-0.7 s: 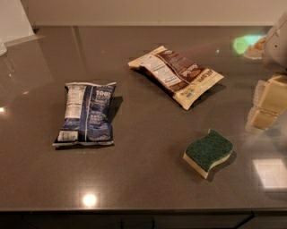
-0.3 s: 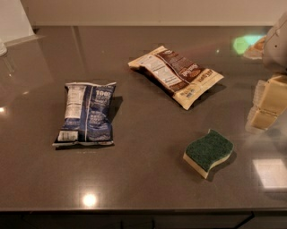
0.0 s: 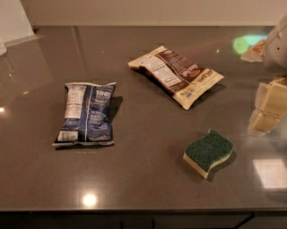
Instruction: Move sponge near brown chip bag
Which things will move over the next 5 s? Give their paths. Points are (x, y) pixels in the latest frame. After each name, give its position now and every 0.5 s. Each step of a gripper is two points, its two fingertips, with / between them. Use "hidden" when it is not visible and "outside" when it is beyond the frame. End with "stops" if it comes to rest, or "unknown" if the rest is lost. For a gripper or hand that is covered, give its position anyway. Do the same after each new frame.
green and yellow sponge: (209, 153) (209, 153) (209, 153) (209, 153) (209, 153) (209, 153) (209, 153) (208, 153) (207, 143) (210, 124) (218, 96)
robot gripper: (242, 58)/(254, 135) (233, 77)/(257, 154) (225, 91)/(252, 168) (219, 102)/(245, 177) (216, 108)/(240, 181) (214, 111)/(237, 183) (213, 114)/(234, 185) (211, 124)/(223, 171) (213, 121)/(218, 152) (217, 104)/(221, 132) (228, 81)/(228, 106)

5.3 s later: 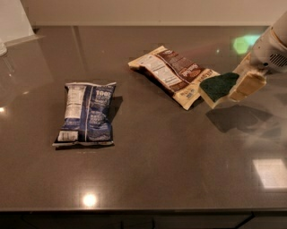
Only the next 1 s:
green and yellow sponge: (221, 89) (216, 90) (211, 95)
robot gripper: (231, 76)/(229, 99) (227, 77)/(223, 100) (222, 83)/(217, 105)

